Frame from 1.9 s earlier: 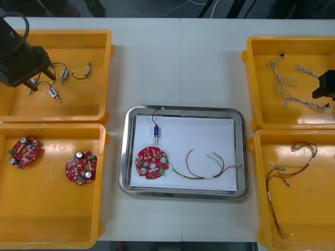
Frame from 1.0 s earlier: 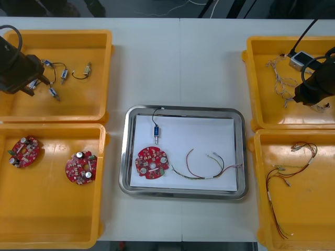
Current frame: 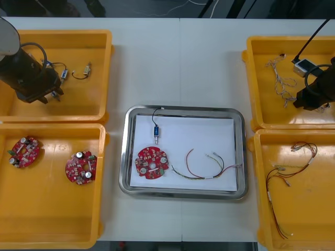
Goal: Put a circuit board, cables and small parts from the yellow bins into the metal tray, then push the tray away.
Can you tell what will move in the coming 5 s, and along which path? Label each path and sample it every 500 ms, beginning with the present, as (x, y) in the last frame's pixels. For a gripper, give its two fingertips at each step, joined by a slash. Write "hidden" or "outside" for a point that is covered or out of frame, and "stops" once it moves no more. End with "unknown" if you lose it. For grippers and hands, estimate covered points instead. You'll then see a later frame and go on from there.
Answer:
white bundled cable: (306, 103) (306, 103) (305, 103) (305, 102) (307, 94) (319, 87) (315, 70) (277, 83) (230, 111) (217, 124) (206, 134)
small blue solenoid: (51, 92) (51, 92) hidden hidden hidden (51, 86) (53, 81) (68, 77) (72, 78) stops
robot's left gripper: (63, 95)/(50, 103) (65, 97)/(51, 105) (61, 100)/(57, 102) (62, 99)/(57, 102) (63, 101)/(59, 103) (59, 93)/(54, 95) (62, 88)/(57, 90) (75, 85)/(69, 86) (80, 86)/(74, 87) stops
robot's right gripper: (294, 106)/(306, 98) (292, 108)/(304, 99) (297, 103)/(298, 102) (298, 102)/(298, 102) (306, 95)/(307, 95) (322, 90)/(322, 90) (318, 68)/(318, 68) (280, 85)/(280, 84) (236, 110)/(236, 109) (216, 128)/(216, 128) (203, 132)/(203, 132)

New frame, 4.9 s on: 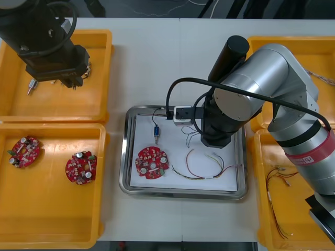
small blue solenoid: (73, 78) (73, 78) (73, 79) (74, 79) (75, 79) (75, 78) (92, 82) (113, 86) (134, 91) (154, 106) hidden
robot's left gripper: (80, 86)/(74, 87) (80, 86)/(74, 87) (80, 86)/(74, 87) (81, 86)/(75, 87) (83, 86)/(77, 87) (83, 86)/(77, 87) (84, 86)/(78, 87) (105, 87)/(99, 88) (138, 96)/(132, 97) (163, 116)/(157, 116) (170, 125)/(165, 124)
robot's right gripper: (206, 134)/(206, 133) (205, 131)/(205, 130) (207, 134)/(207, 130) (208, 142)/(208, 126) (213, 139)/(214, 123) (222, 114)/(230, 98) (267, 121)/(285, 112) (311, 120)/(333, 119) (327, 144)/outside (328, 153)/outside (328, 153)/outside

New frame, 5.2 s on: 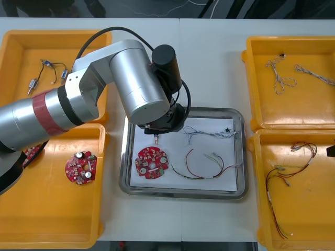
robot's left gripper: (170, 126)/(165, 126) (172, 127)/(167, 127) (171, 130)/(166, 130) (178, 129)/(161, 128) (179, 127)/(162, 127) (153, 107)/(134, 110) (112, 97)/(92, 101) (68, 110)/(48, 112) (36, 126)/(16, 127) (25, 126)/(5, 129) (18, 135)/outside
robot's right gripper: (328, 153)/outside (328, 153)/outside (328, 153)/outside (328, 154)/outside (328, 154)/outside (328, 154)/outside (328, 154)/outside (328, 155)/outside (326, 152)/outside (279, 153)/(295, 146) (227, 159)/(239, 145)

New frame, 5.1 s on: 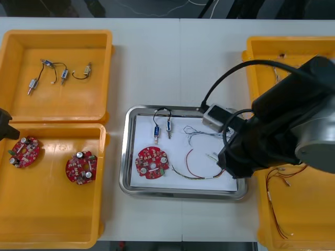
white bundled cable: (209, 134) (209, 134) (209, 134) (209, 134) (209, 134) (209, 134) (209, 134) (209, 134) (208, 133) (207, 132) (205, 119)
small blue solenoid: (168, 124) (168, 124) (168, 124) (168, 124) (168, 124) (168, 124) (168, 124) (168, 124) (168, 124) (166, 123) (165, 112)
metal tray with white liner: (183, 152) (183, 152) (183, 152) (183, 152) (183, 152) (183, 152) (183, 152) (183, 152) (183, 151) (181, 150) (182, 137)
round red circuit board: (152, 163) (152, 163) (152, 163) (152, 163) (152, 163) (152, 163) (152, 163) (152, 163) (152, 162) (150, 162) (151, 150)
multicolored wire harness: (205, 168) (205, 168) hidden (205, 168) (205, 168) (205, 168) (205, 168) (205, 168) (205, 167) (204, 165) (204, 151)
small blue solenoid: (156, 130) (156, 130) (156, 130) (156, 130) (156, 130) (156, 130) (156, 130) (156, 130) (156, 129) (154, 129) (154, 118)
robot's right gripper: (219, 165)/(230, 149) (200, 187)/(204, 167) (193, 195)/(192, 175) (188, 202)/(187, 182) (188, 207)/(187, 188) (183, 206)/(183, 189) (181, 204)/(181, 187) (180, 202)/(181, 185) (182, 196)/(182, 191) (181, 195)/(181, 190) (180, 185)/(179, 180)

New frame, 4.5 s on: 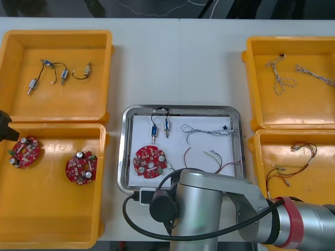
white bundled cable: (207, 132) (205, 119) (204, 106) (203, 93) (204, 82) (205, 74) (205, 69) (203, 61) (203, 54) (204, 49) (205, 48)
small blue solenoid: (166, 123) (165, 112) (165, 101) (165, 90) (167, 78) (168, 69) (168, 63) (167, 54) (167, 46) (168, 41) (170, 40)
metal tray with white liner: (181, 150) (182, 137) (184, 124) (185, 110) (186, 98) (186, 88) (185, 82) (183, 72) (182, 64) (182, 59) (183, 58)
round red circuit board: (150, 162) (151, 150) (152, 137) (154, 125) (156, 112) (156, 102) (155, 94) (153, 84) (153, 75) (154, 70) (155, 70)
multicolored wire harness: (204, 165) (204, 151) (205, 137) (206, 123) (206, 110) (206, 102) (205, 96) (203, 86) (202, 79) (202, 74) (203, 74)
small blue solenoid: (154, 129) (154, 118) (153, 107) (154, 96) (156, 83) (157, 74) (158, 67) (157, 58) (157, 50) (158, 45) (159, 44)
robot's right gripper: (181, 195)/(181, 190) (180, 185)/(179, 180) (185, 167)/(184, 163) (188, 147)/(187, 143) (190, 131)/(190, 127) (186, 125)/(186, 121) (185, 118)/(185, 114) (182, 106)/(182, 103) (179, 97)/(179, 93) (181, 92)/(181, 89) (181, 98)/(182, 82)

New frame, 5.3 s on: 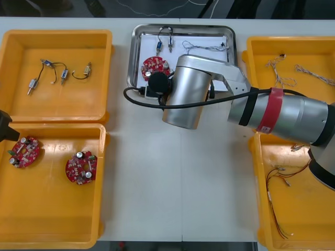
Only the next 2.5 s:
robot's right gripper: (181, 105)/(183, 89) (187, 113)/(191, 95) (209, 109)/(221, 92) (277, 110)/(296, 102) (323, 128)/outside (334, 141)/outside

